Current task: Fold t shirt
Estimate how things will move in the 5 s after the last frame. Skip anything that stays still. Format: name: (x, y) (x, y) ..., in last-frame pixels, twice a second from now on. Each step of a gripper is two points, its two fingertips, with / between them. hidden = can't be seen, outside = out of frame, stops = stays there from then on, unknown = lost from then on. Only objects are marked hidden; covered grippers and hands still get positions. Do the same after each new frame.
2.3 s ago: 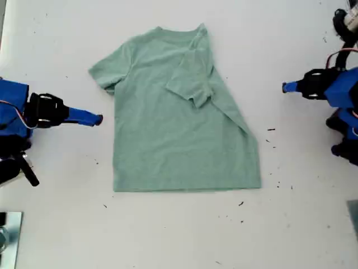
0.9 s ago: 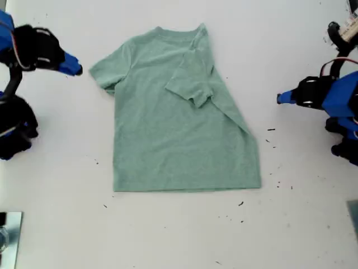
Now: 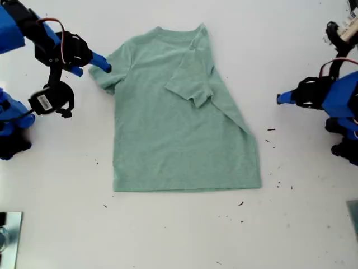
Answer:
green t-shirt: (176, 114) (175, 114) (175, 111) (180, 117) (183, 122) (183, 122) (183, 122) (184, 122) (186, 122) (188, 123) (193, 124)
robot's left gripper: (91, 70)/(109, 68) (110, 81)/(112, 81) (116, 38)/(116, 38) (170, 71)/(170, 71) (188, 69)/(200, 73) (113, 80)/(115, 80) (95, 99)/(95, 99) stops
robot's right gripper: (283, 99)/(282, 99) (282, 100)/(281, 100) (282, 101)/(281, 101) (281, 101)/(280, 101) (281, 102)/(280, 102) (280, 103)/(279, 103) (276, 107)/(275, 107) (262, 111)/(246, 118) (270, 145)/(242, 153) (262, 161)/(252, 162) (265, 159)/(264, 159)

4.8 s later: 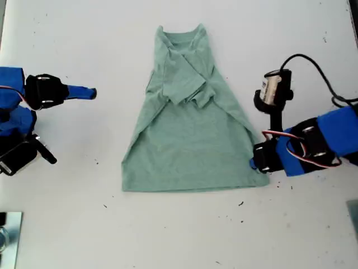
green t-shirt: (190, 123) (198, 124) (190, 123) (183, 124) (183, 124) (183, 124) (183, 124) (183, 124) (182, 124) (179, 124) (176, 122)
robot's left gripper: (95, 99)/(95, 99) (95, 99)/(95, 99) (95, 99)/(95, 99) (95, 99)/(95, 99) (95, 99)/(95, 99) (95, 99)/(95, 99) (90, 105)/(90, 105) (112, 131)/(121, 134) (126, 153)/(143, 161) (127, 166)/(127, 166) (129, 157)/(129, 157)
robot's right gripper: (264, 161)/(263, 161) (262, 151)/(261, 152) (220, 155)/(219, 155) (193, 166)/(176, 177) (263, 114)/(255, 116) (282, 115)/(281, 115) (279, 113)/(277, 113) stops

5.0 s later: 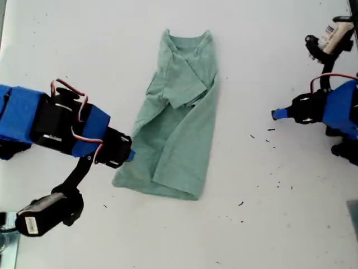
green t-shirt: (176, 122) (183, 120) (189, 118) (189, 118) (189, 118) (189, 118) (189, 118) (189, 118) (186, 128) (179, 141) (176, 117)
robot's left gripper: (129, 157)/(129, 157) (198, 170)/(201, 172) (175, 133)/(183, 144) (97, 120)/(97, 120) (93, 126)/(93, 126) (141, 151)/(157, 160) (161, 172)/(179, 184) (168, 181)/(175, 186) (170, 186)/(171, 186) (165, 219)/(165, 220) (175, 128)/(175, 128)
robot's right gripper: (278, 114)/(277, 114) (278, 114)/(277, 114) (278, 114)/(277, 114) (278, 114)/(277, 114) (278, 119)/(277, 119) (241, 135)/(223, 145) (232, 157)/(208, 169) (215, 178)/(208, 182) (209, 183)/(208, 184) (203, 214)/(202, 215) (188, 105)/(186, 106)

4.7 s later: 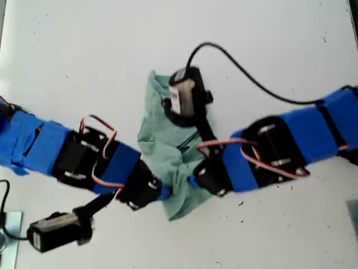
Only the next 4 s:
green t-shirt: (176, 143) (176, 97) stops
robot's left gripper: (166, 196)/(167, 196) (170, 98)/(170, 98) (127, 30)/(141, 25) (92, 59)/(97, 56) (98, 91)/(100, 91) (98, 91)/(100, 91) (98, 92)/(100, 92) stops
robot's right gripper: (195, 180)/(194, 181) (190, 76)/(186, 78) outside (291, 49)/(280, 47) (279, 103)/(278, 103) (236, 133)/(235, 134) (216, 149)/(215, 150) (181, 38)/(179, 39) outside

